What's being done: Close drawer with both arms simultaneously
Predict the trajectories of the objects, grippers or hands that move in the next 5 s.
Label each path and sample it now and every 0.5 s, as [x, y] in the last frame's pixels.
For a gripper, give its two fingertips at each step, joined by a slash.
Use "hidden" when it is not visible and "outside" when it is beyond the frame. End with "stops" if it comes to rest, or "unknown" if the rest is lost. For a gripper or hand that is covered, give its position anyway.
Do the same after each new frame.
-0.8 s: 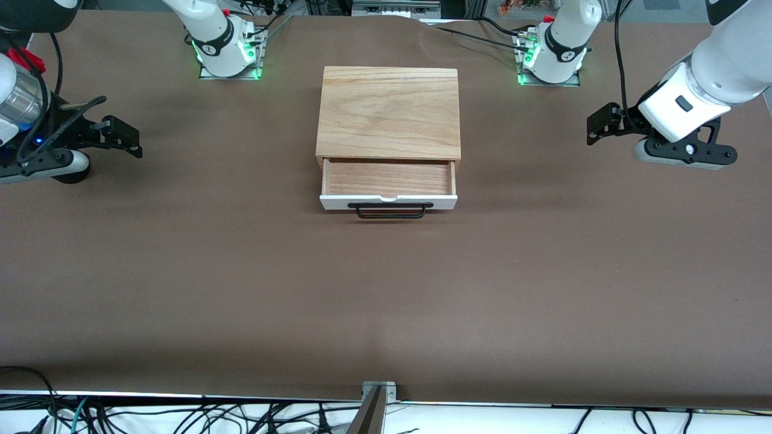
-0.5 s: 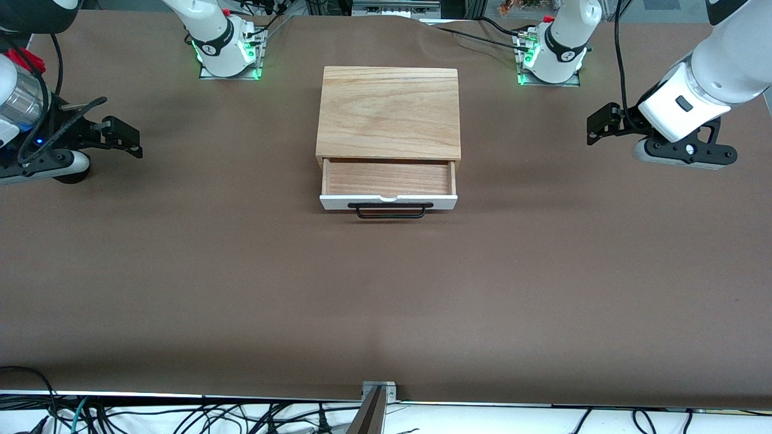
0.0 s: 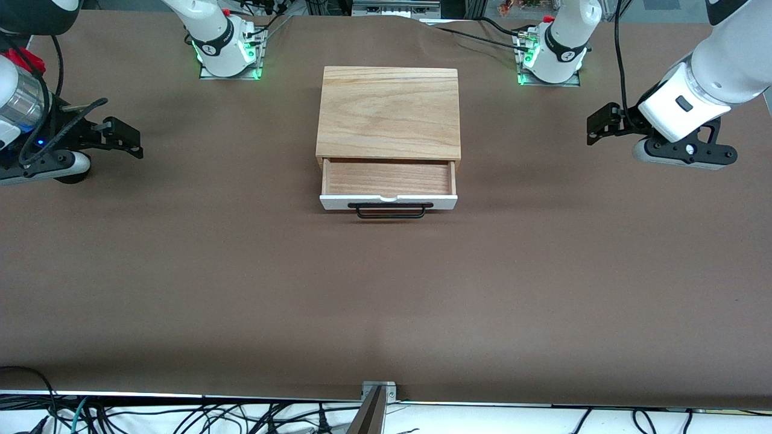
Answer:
robot's left gripper: [589, 140]/[636, 146] [589, 140]/[636, 146] [589, 140]/[636, 146] [589, 140]/[636, 146] [589, 140]/[636, 146] [589, 140]/[636, 146] [589, 140]/[636, 146] [585, 140]/[632, 146] [541, 149]/[583, 159] [480, 181]/[516, 193] [442, 205]/[474, 215]
robot's right gripper: [92, 163]/[139, 155] [92, 163]/[139, 155] [92, 163]/[139, 155] [92, 163]/[139, 155] [92, 163]/[139, 155] [90, 163]/[137, 155] [90, 163]/[137, 155] [125, 181]/[167, 171] [208, 191]/[242, 174] [287, 215]/[316, 205] [302, 221]/[330, 212]

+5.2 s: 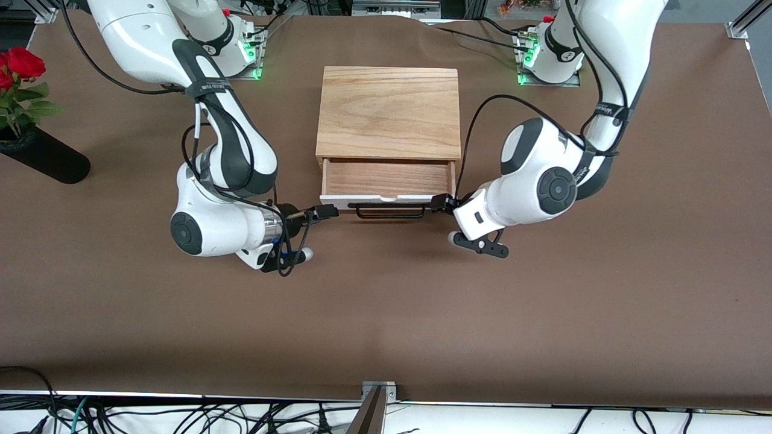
white-front wooden drawer with black handle: [388, 164] [388, 164] [388, 162] [388, 157] [387, 148] [387, 139] [388, 132] stops
robot's left gripper: [433, 209]/[465, 219] [424, 205]/[455, 215] [423, 205]/[454, 215] [422, 201]/[453, 212] [425, 190]/[456, 201] [426, 178]/[456, 189] [427, 166]/[457, 176] [431, 165]/[461, 175] [461, 191]/[495, 203] [528, 219]/[570, 228] [600, 179]/[648, 191]
robot's right gripper: [307, 221]/[335, 212] [312, 218]/[340, 209] [316, 213]/[343, 205] [321, 207]/[348, 198] [321, 194]/[347, 186] [317, 180]/[343, 172] [316, 171]/[342, 164] [308, 175]/[334, 168] [268, 213]/[295, 207] [196, 226]/[232, 214] [130, 189]/[177, 176]

